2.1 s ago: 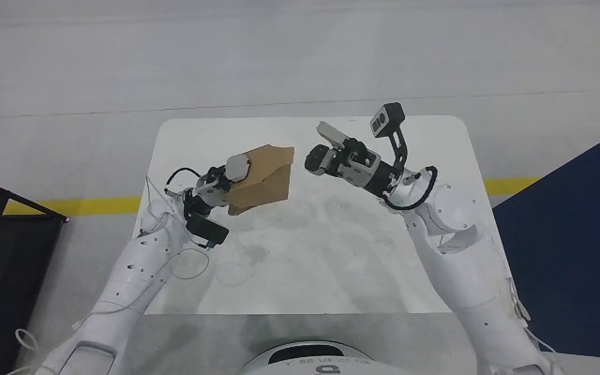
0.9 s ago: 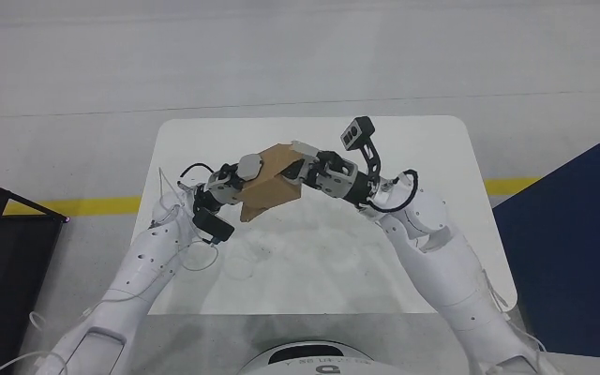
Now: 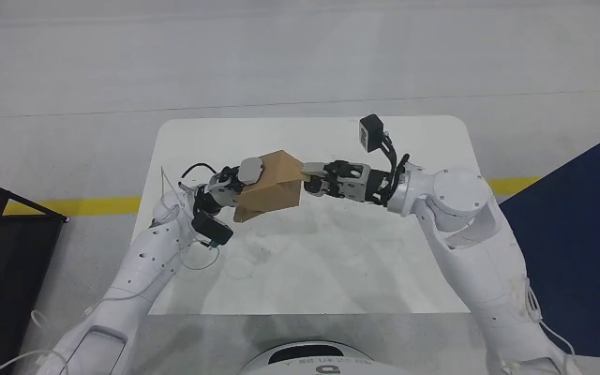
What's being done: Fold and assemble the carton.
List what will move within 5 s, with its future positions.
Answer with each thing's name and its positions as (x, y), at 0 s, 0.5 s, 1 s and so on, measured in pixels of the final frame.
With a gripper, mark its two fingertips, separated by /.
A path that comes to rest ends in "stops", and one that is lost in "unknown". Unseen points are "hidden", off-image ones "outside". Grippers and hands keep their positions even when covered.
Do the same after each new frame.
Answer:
brown cardboard carton: (269, 184) (271, 187) (268, 189) (272, 186) (278, 181) (294, 186) (305, 191) (304, 190) (302, 192) stops
robot's left gripper: (264, 167)/(272, 174) (270, 171)/(277, 178) (264, 171)/(272, 178) (263, 171)/(272, 178) (263, 157)/(272, 166) (294, 162)/(300, 173) (302, 165)/(308, 176) stops
robot's right gripper: (300, 166)/(304, 178) (296, 179)/(310, 196) (291, 184)/(310, 205) (287, 182)/(303, 204) (346, 159)/(343, 186) (352, 159)/(361, 158) (329, 157)/(347, 152) (324, 179)/(346, 175) (314, 191)/(338, 184) (308, 188)/(335, 181) (318, 185)/(344, 179)

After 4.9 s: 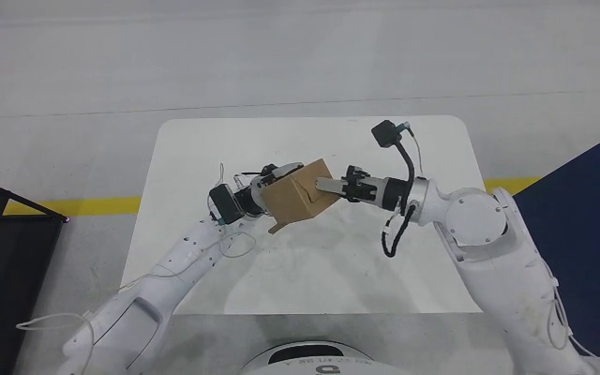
brown cardboard carton: (299, 193) (301, 202) (297, 209) (293, 213) (287, 226) (286, 233) (286, 233) (286, 233) (285, 232) (279, 222) (325, 164)
robot's left gripper: (299, 166)/(306, 178) (308, 174)/(314, 186) (305, 176)/(310, 188) (315, 192)/(309, 196) (326, 207)/(286, 204) (276, 158)/(247, 182) (197, 192)/(193, 221) (187, 195)/(186, 226) stops
robot's right gripper: (316, 183)/(341, 177) (311, 199)/(343, 186) (342, 178)/(363, 173) (442, 174)/(429, 176) (460, 196)/(440, 198) (426, 195)/(413, 193) (318, 225)/(345, 203) (269, 236)/(301, 198) (275, 229)/(302, 193) (278, 198)/(278, 198) (325, 131)/(326, 131)

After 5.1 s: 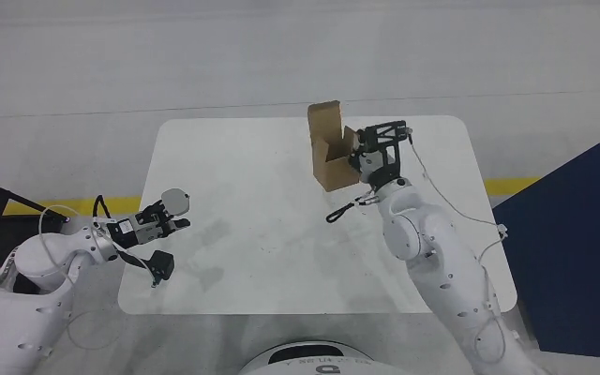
brown cardboard carton: (334, 152) (371, 169) (370, 183) (367, 193) stops
robot's left gripper: (187, 195)/(186, 226) (187, 195)/(186, 226) (187, 195)/(186, 226) (187, 195)/(186, 226) (197, 157)/(218, 204) (220, 118)/(247, 186) (292, 158)/(295, 213) (337, 174)/(339, 220) (344, 183)/(347, 225) (348, 188)/(351, 228) (349, 188)/(351, 230)
robot's right gripper: (353, 134)/(353, 134) (399, 161)/(399, 161) (378, 173)/(400, 175) (395, 171)/(417, 180) (416, 181)/(442, 193) (423, 181)/(445, 194) (392, 191)/(411, 202) (402, 180)/(414, 191) (395, 187)/(406, 195) (377, 195)/(392, 199) (373, 194)/(385, 195)

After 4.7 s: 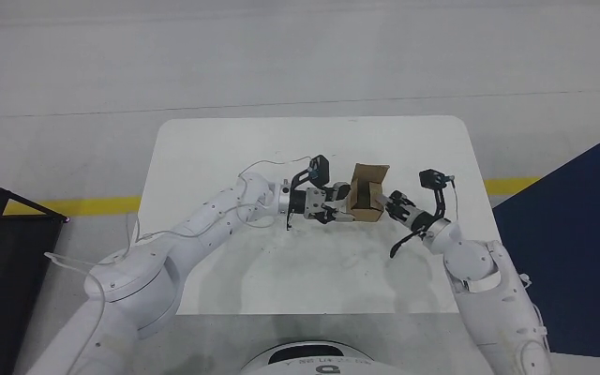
brown cardboard carton: (367, 194) (365, 195) (361, 197) (348, 201) stops
robot's left gripper: (348, 188)/(352, 228) (349, 187)/(351, 229) (335, 185)/(331, 235) (308, 166)/(312, 217) (277, 159)/(286, 206) (308, 166)/(320, 208) (321, 167)/(335, 209) (321, 174)/(335, 213) (330, 156)/(341, 199) (303, 165)/(322, 194) (316, 185)/(328, 198)
robot's right gripper: (373, 194)/(391, 197) (377, 194)/(378, 194) (365, 200)/(376, 200) (366, 191)/(381, 196) (362, 195)/(384, 202) (351, 202)/(376, 205) (351, 203)/(377, 206) (344, 202)/(370, 204) stops

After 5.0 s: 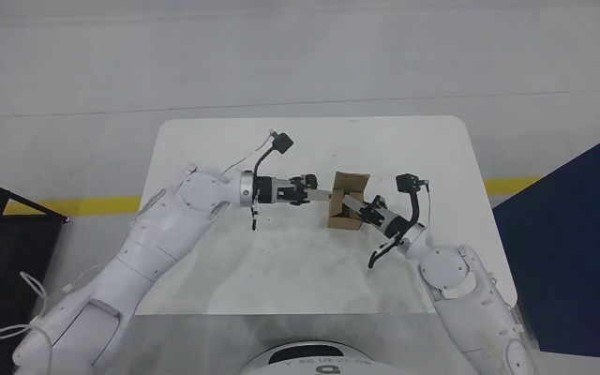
robot's left gripper: (316, 185)/(328, 198) (321, 207)/(340, 212) (326, 203)/(352, 207) (325, 203)/(346, 206) (331, 203)/(350, 206) (337, 202)/(345, 203) (324, 200)/(355, 204) (326, 205)/(343, 206) (322, 204)/(341, 205) (303, 204)/(341, 205) (301, 205)/(333, 204)
robot's right gripper: (343, 198)/(369, 200) (354, 195)/(373, 200) (351, 202)/(371, 206) (353, 200)/(373, 205) (355, 202)/(374, 207) (355, 202)/(375, 207) (354, 200)/(372, 204) (334, 205)/(354, 207) (337, 206)/(355, 208) stops

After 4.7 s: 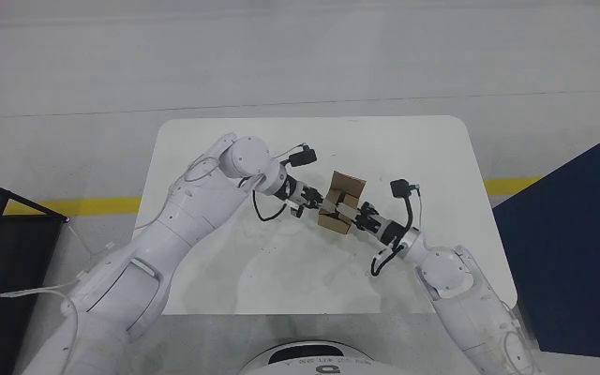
brown cardboard carton: (340, 202) (339, 202) (338, 201) (337, 201) (334, 198) (332, 197) (324, 201) (318, 204) stops
robot's left gripper: (302, 208)/(339, 208) (302, 205)/(334, 205) (312, 202)/(336, 205) (321, 202)/(335, 204) (321, 196)/(331, 198) (282, 176)/(316, 186) (270, 201)/(300, 221) (277, 192)/(309, 210) (269, 193)/(301, 208) (260, 190)/(289, 205) (256, 195)/(284, 213)
robot's right gripper: (338, 206)/(357, 207) (340, 208)/(358, 209) (342, 211)/(360, 212) (342, 214)/(360, 215) (343, 210)/(362, 211) (360, 186)/(382, 183) (327, 186)/(352, 173) (315, 208)/(336, 194) (307, 210)/(333, 196) (303, 208)/(332, 194) (333, 182)/(369, 179)

